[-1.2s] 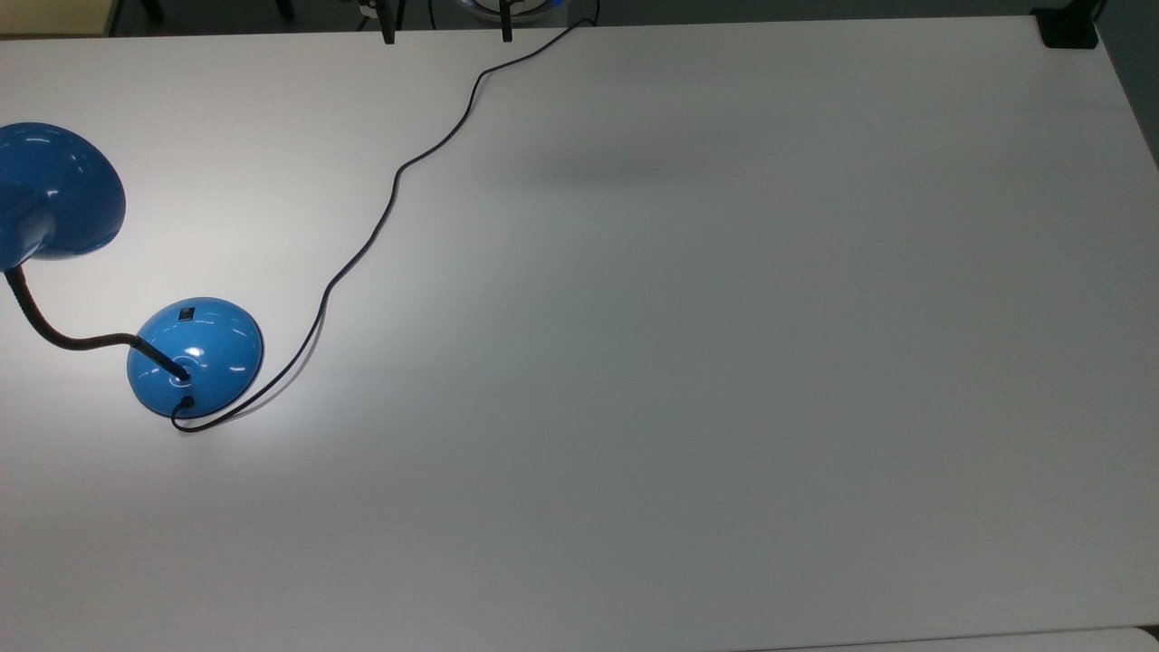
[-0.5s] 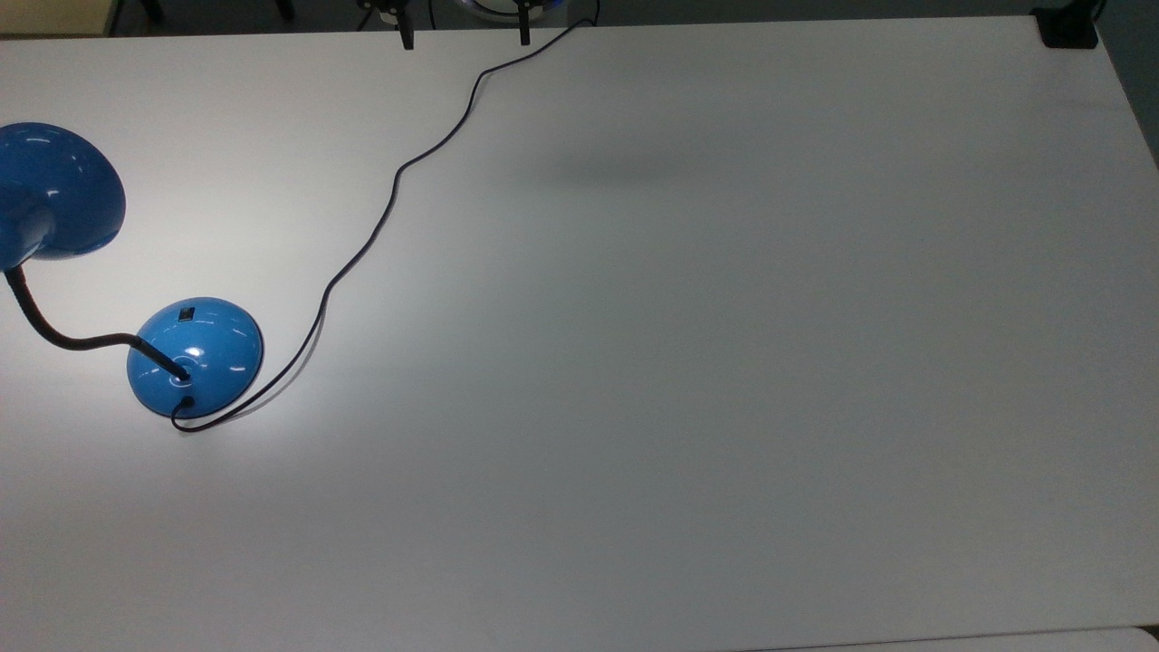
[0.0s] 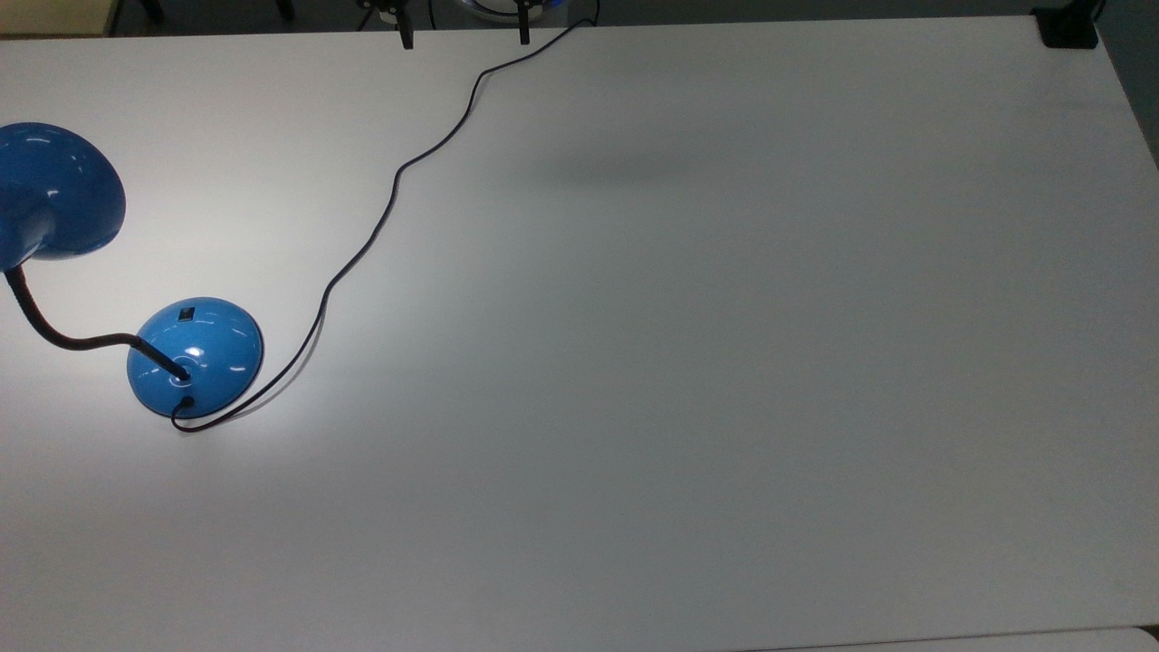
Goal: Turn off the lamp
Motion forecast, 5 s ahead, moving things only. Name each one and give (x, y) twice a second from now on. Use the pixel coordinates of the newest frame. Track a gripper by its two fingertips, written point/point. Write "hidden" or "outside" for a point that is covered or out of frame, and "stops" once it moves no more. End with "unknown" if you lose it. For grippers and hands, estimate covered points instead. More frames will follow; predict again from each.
gripper: (412, 43)/(517, 38) (347, 31)/(449, 10) (232, 32)/(294, 28) (194, 126)/(194, 126) (164, 220)/(165, 221) (187, 281)/(187, 281) (187, 297)/(188, 297) (186, 305)/(187, 305) (202, 289)/(203, 289) (225, 179)/(269, 176) (323, 58)/(415, 65)

